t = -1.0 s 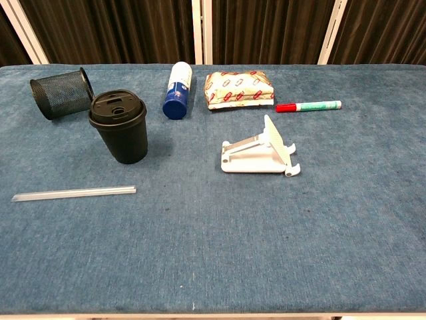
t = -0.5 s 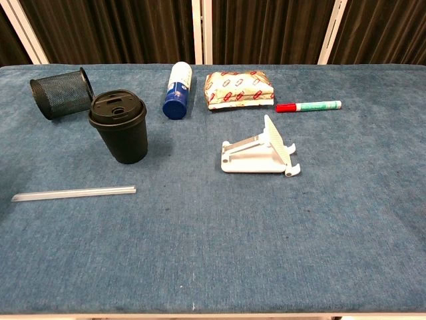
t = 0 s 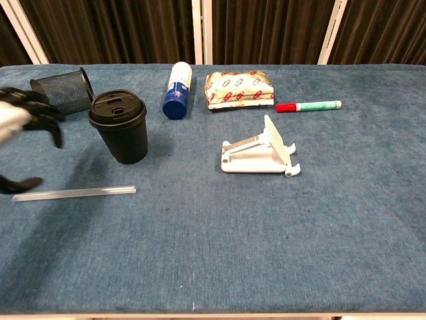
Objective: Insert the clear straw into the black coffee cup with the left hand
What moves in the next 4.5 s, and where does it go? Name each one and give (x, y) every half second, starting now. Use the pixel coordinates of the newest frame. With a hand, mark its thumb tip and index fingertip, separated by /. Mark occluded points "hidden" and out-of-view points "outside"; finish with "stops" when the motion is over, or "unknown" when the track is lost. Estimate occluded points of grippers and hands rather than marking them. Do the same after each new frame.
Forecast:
clear plastic straw: (74, 193) (74, 193) (74, 193) (63, 191) (27, 101) (81, 11) (108, 27) (106, 39) (111, 59) (122, 107)
left hand: (41, 180)/(59, 145) (88, 199)/(99, 174) (87, 200)/(90, 186) (78, 196)/(78, 182) (31, 103)/(27, 92) (75, 0)/(81, 0) (110, 10)/(114, 6) (109, 29)/(113, 19) (114, 43)/(120, 33) (113, 69)/(111, 40)

